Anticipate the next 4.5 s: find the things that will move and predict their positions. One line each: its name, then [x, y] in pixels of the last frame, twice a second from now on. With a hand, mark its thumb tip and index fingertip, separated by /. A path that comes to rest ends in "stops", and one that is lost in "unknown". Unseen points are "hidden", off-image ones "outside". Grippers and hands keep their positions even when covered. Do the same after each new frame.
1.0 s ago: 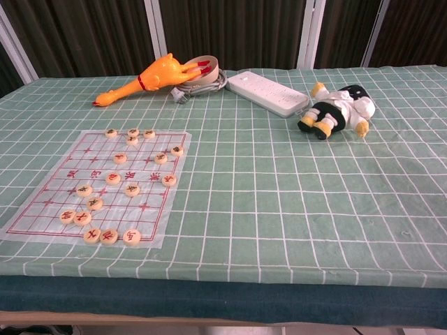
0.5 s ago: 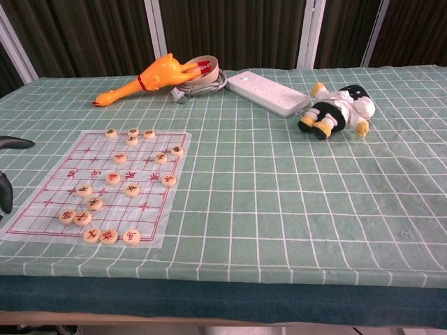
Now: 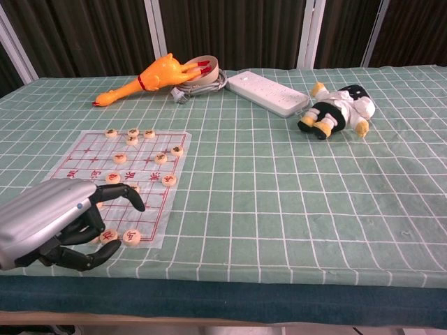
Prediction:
round wooden xiangqi piece with red horse character: [132, 237] [132, 237] [133, 236] [135, 231] [136, 216] [137, 196] [132, 198] [130, 205] stops
robot hand: [119, 242]/[143, 210] [126, 253]/[147, 222] [129, 245]/[145, 222] [130, 240]/[140, 223] [133, 225]/[141, 207] [135, 204]/[141, 188] [130, 206]/[136, 190] [126, 208]/[135, 190] [111, 189]/[129, 158] outside

